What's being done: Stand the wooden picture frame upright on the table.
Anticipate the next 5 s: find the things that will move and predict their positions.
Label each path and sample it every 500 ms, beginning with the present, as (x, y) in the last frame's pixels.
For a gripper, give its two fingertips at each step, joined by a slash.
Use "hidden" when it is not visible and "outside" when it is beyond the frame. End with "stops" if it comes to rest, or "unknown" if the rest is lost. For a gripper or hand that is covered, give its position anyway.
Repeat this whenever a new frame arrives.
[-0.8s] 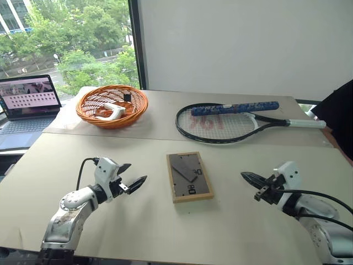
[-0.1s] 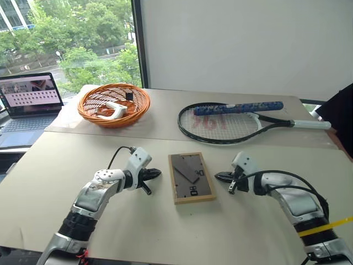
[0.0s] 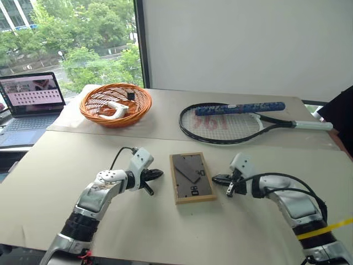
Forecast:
wooden picture frame: (192, 177) (184, 178) (181, 178) (182, 178) (184, 178) (178, 169) (178, 165) (185, 168) (181, 167) (180, 168) (182, 171)
left gripper: (163, 172)/(164, 173) (160, 180)/(161, 181) (144, 176)/(145, 177) (158, 188)/(161, 189) (175, 189)/(179, 187) (169, 182)/(172, 179) (166, 179)/(169, 177) (172, 181)/(175, 180) (167, 179)/(170, 178) (165, 179)/(168, 177) (164, 179)/(167, 177)
right gripper: (212, 177)/(211, 179) (207, 192)/(206, 194) (221, 179)/(220, 181) (215, 182)/(215, 184) (205, 184)/(204, 186) (214, 171)/(213, 173) (212, 153)/(207, 161) (194, 155)/(185, 174) (206, 151)/(198, 173) (211, 145)/(207, 168) (203, 151)/(203, 169)

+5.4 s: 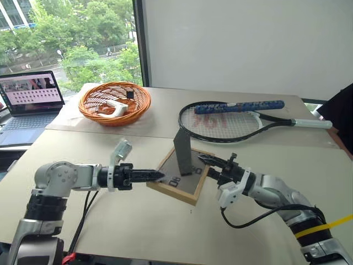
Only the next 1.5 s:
wooden picture frame: (182, 174) (187, 153) (187, 150) (188, 153)
left gripper: (161, 179)/(165, 175) (138, 153)/(148, 158) (132, 144)/(144, 154) (128, 151)/(142, 162)
right gripper: (197, 157)/(200, 167) (194, 160)/(192, 165) (189, 168)/(185, 171) (210, 174)/(202, 180)

